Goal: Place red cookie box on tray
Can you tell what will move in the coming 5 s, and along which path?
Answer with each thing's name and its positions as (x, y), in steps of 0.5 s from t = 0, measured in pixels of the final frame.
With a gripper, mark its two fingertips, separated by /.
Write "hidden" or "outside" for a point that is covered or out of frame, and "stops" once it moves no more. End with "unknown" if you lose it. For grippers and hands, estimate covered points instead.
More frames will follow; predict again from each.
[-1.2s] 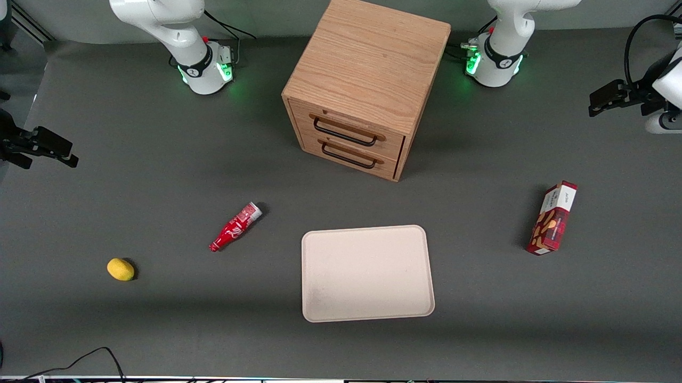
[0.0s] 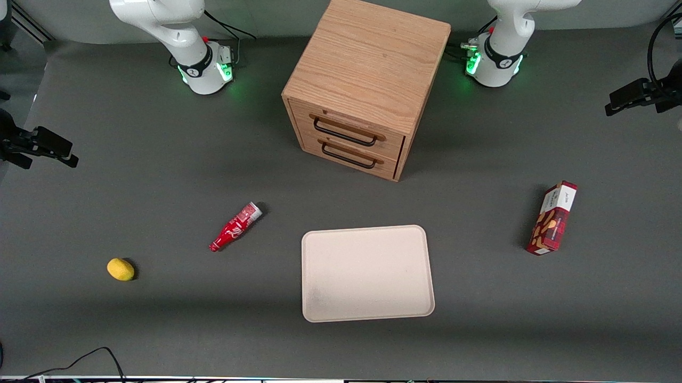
red cookie box: (553, 218) (553, 218) (553, 218) (553, 218) (553, 218) (553, 218) (551, 217) (552, 210) (555, 198) (557, 187) (506, 204)
gripper: (607, 112)/(654, 109) (604, 111)/(651, 109) (649, 111)/outside (600, 172)/(636, 187) (567, 197)/(597, 211) (540, 208)/(568, 220) (539, 213)/(558, 221) (544, 216)/(552, 220) (573, 213)/(582, 217) (590, 188)/(600, 190) (493, 201)/(503, 200)

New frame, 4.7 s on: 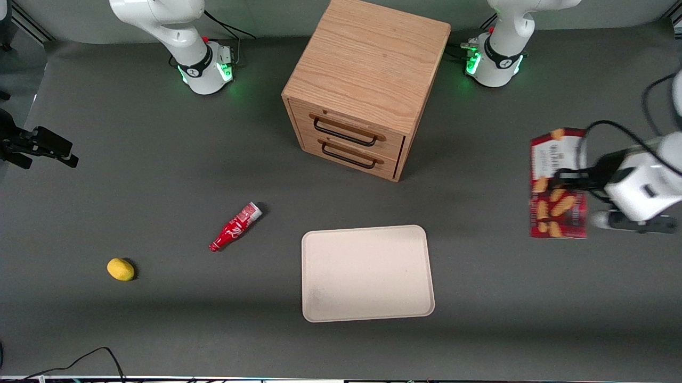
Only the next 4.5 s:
red cookie box: (558, 183) (475, 217) (434, 251) (430, 255) (426, 258) (422, 262) stops
gripper: (552, 186)/(563, 187) (467, 219)/(477, 219) (427, 253)/(436, 252) (413, 261)/(422, 260) (415, 261)/(424, 261) (415, 263)/(428, 263) (417, 261)/(448, 259) (459, 234)/(497, 226) (565, 177)/(610, 168) (600, 124)/(647, 116)

